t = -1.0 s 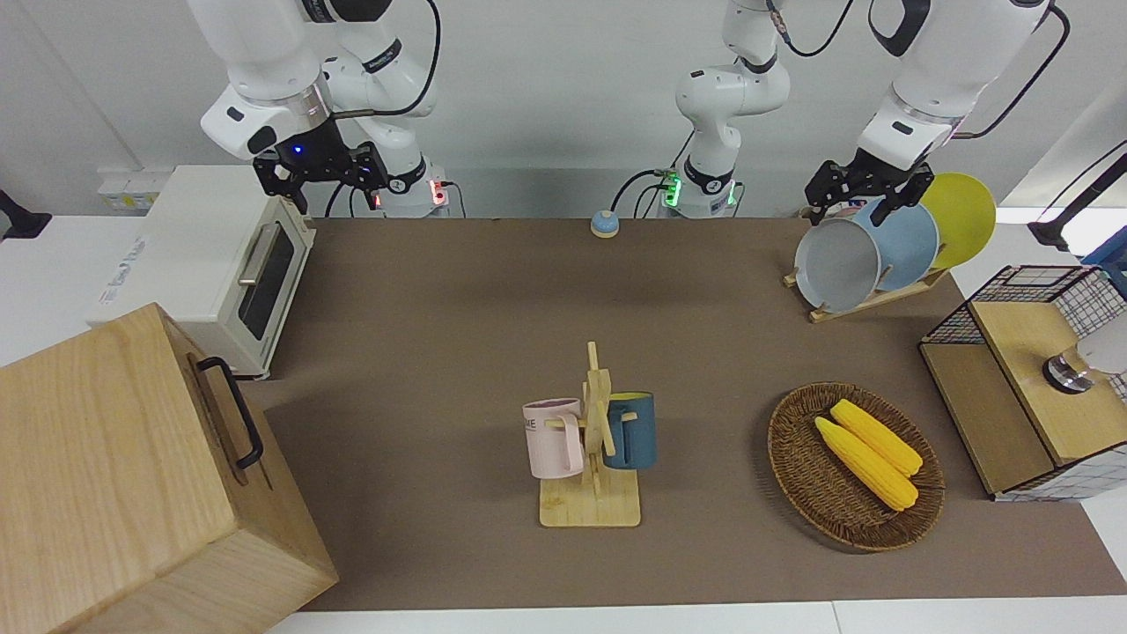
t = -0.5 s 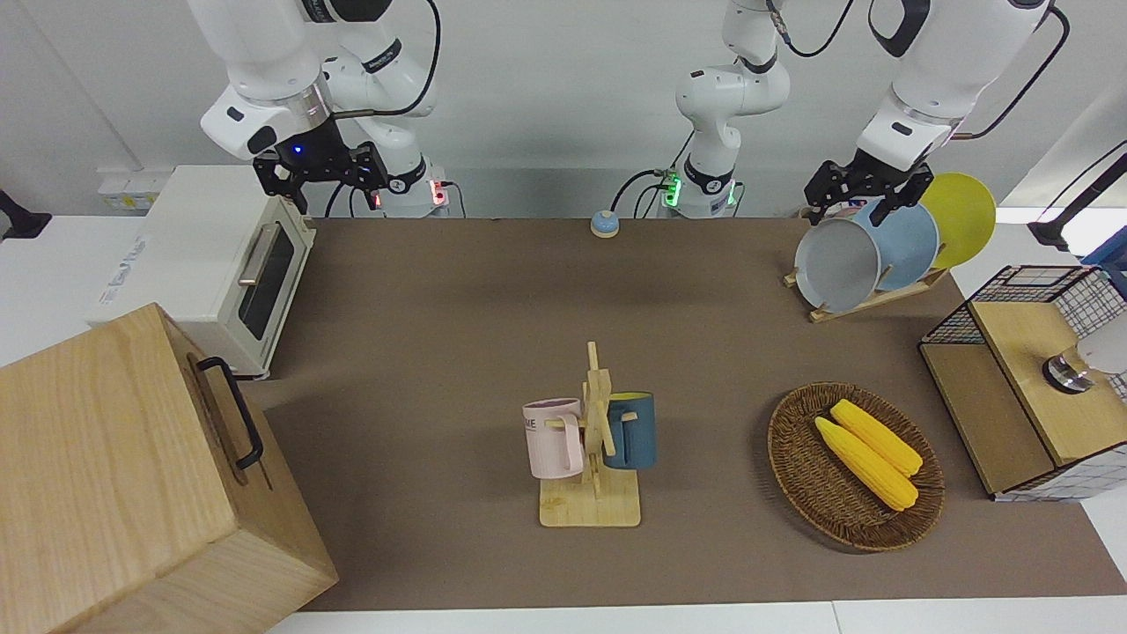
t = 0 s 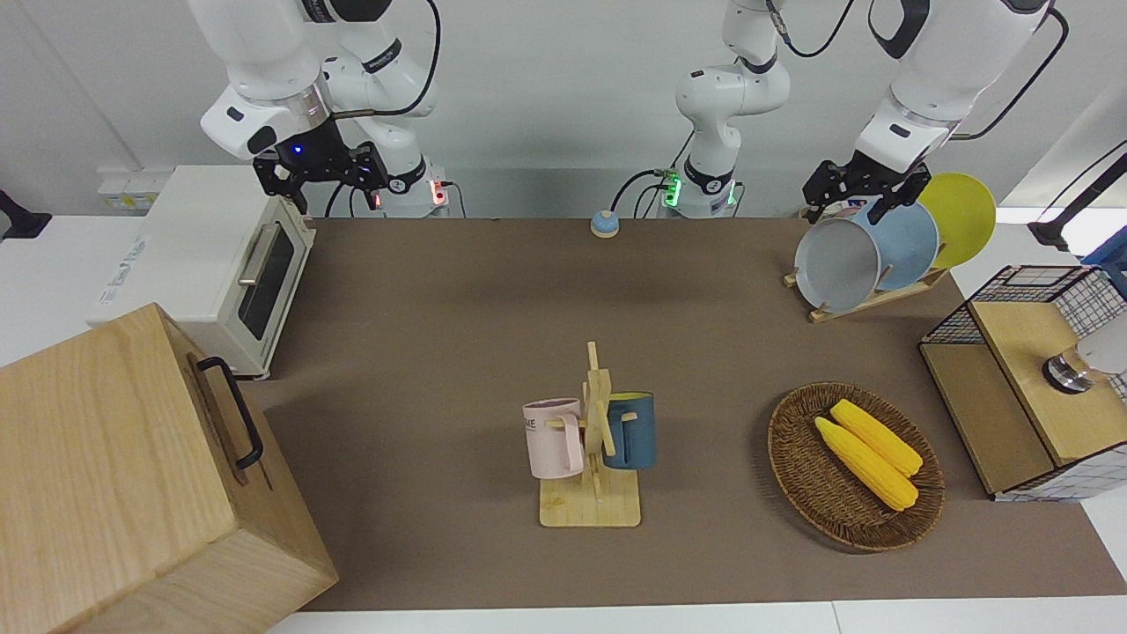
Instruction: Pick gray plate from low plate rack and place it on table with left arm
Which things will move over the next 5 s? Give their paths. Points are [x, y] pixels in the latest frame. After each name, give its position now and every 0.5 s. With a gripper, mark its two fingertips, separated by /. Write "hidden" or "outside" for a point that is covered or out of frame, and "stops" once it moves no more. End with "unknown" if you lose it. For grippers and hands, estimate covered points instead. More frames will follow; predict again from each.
robot's left gripper: [812, 216]/[867, 216] [804, 203]/[858, 203] [792, 190]/[844, 189] [788, 194]/[839, 193] [824, 200]/[873, 197] [855, 198]/[905, 190] [864, 219]/[911, 205] [854, 238]/[898, 221] [851, 245]/[891, 229] [860, 249]/[875, 243] [867, 243]/[874, 240]

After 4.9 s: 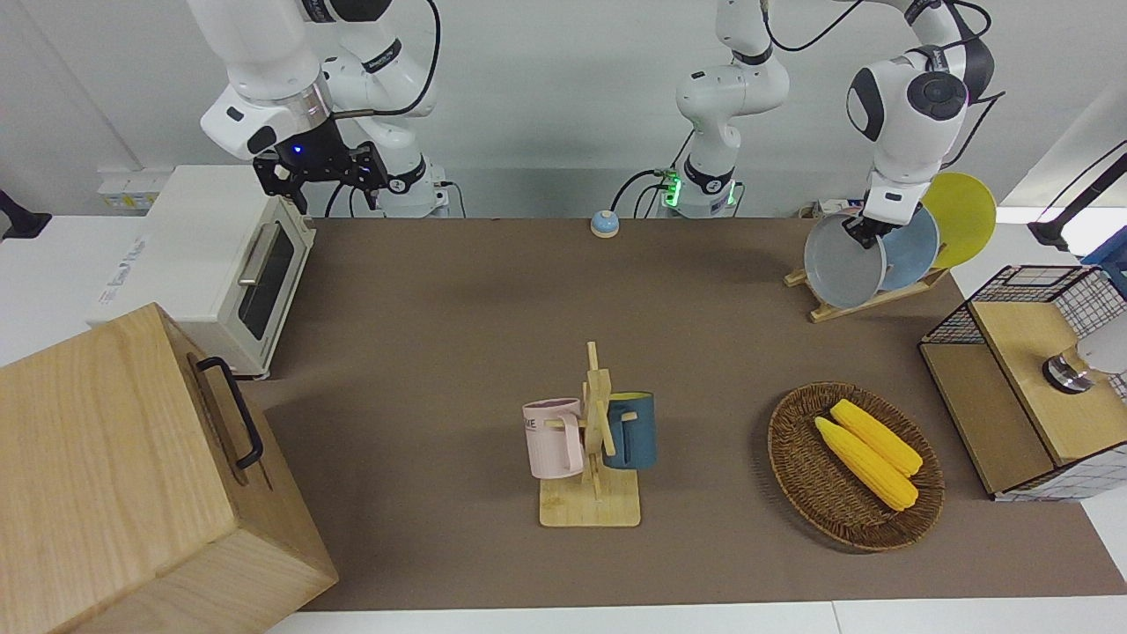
gray plate: [845, 261] [857, 246] [839, 237] [808, 241] [769, 252] [730, 264] [712, 271] [705, 281] [695, 296] stops
robot's left gripper: [865, 245]/[872, 242] [883, 220]/[891, 218] [872, 213]/[880, 211] [814, 227]/[821, 226] [771, 236]/[777, 237] [746, 263]/[752, 265] [736, 272]/[741, 274] [733, 277]/[739, 279] [727, 275]/[746, 282] [732, 273]/[762, 284] [765, 268]/[808, 276]

